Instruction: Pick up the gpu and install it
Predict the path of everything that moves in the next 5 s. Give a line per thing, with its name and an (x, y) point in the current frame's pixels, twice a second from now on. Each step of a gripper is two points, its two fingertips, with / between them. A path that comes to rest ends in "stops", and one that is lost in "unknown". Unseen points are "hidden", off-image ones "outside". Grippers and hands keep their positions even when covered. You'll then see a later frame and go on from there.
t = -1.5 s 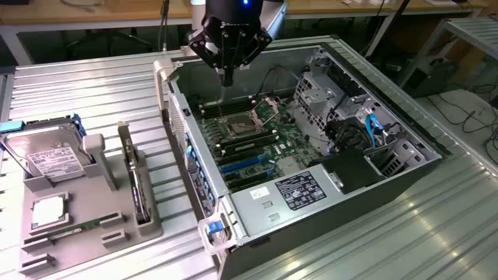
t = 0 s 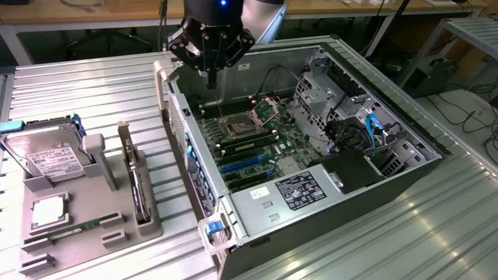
gripper: (215, 85)/(215, 85) (199, 88)/(199, 88) (178, 92)/(177, 92) (174, 93)/(174, 93) (171, 94)/(170, 94) (167, 94)/(167, 94) (163, 95)/(162, 95) (159, 96)/(159, 96) (155, 97)/(154, 97) (149, 98)/(149, 98) (143, 100)/(142, 100)

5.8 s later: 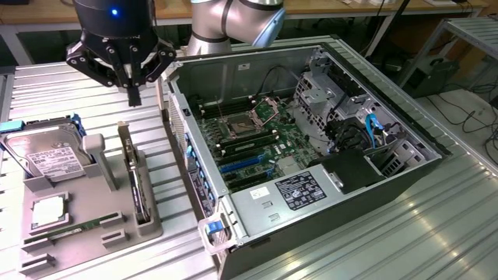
gripper: (136, 102)/(135, 103) (133, 108)/(132, 108) (131, 114)/(130, 115) (129, 119)/(128, 119) (127, 123)/(126, 123) (124, 126)/(124, 126) (119, 127)/(119, 127) (114, 129)/(113, 129) stops

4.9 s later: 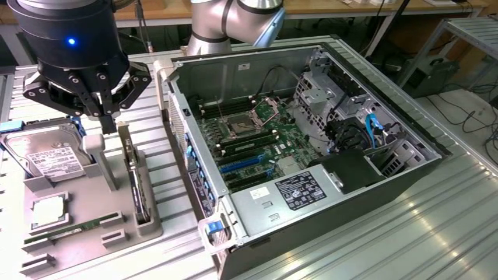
gripper: (111, 129)/(110, 129) (112, 129)/(108, 130) (120, 128)/(101, 131) (126, 125)/(93, 132) (133, 123)/(85, 132) (133, 122)/(84, 132) (133, 122)/(84, 132) (134, 125)/(85, 135) (135, 127)/(87, 138) (136, 131)/(89, 141) (136, 133)/(90, 143)

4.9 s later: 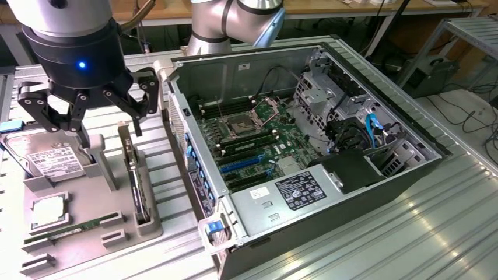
gripper: (136, 133)/(90, 143) (137, 136)/(91, 146) (138, 138)/(91, 149) (138, 140)/(92, 151) (139, 143)/(93, 154) (139, 146)/(95, 156) (140, 149)/(96, 160) (141, 152)/(97, 162) stops

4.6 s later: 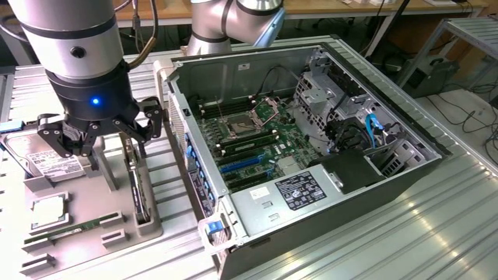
gripper: (141, 155)/(99, 166) (141, 155)/(99, 166) (142, 157)/(99, 168) (142, 159)/(100, 170) (143, 161)/(101, 171) (143, 163)/(102, 173) (144, 164)/(103, 175) (144, 166)/(104, 177) (145, 168)/(105, 178) (145, 170)/(106, 180) (146, 172)/(107, 182)

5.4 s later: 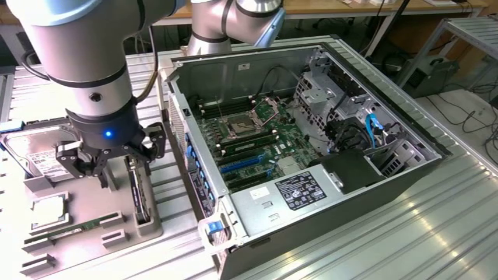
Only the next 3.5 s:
gripper: (146, 173)/(108, 184) (147, 174)/(108, 185) (147, 177)/(109, 187) (148, 179)/(110, 189) (149, 183)/(112, 193) (152, 185)/(115, 195) stops

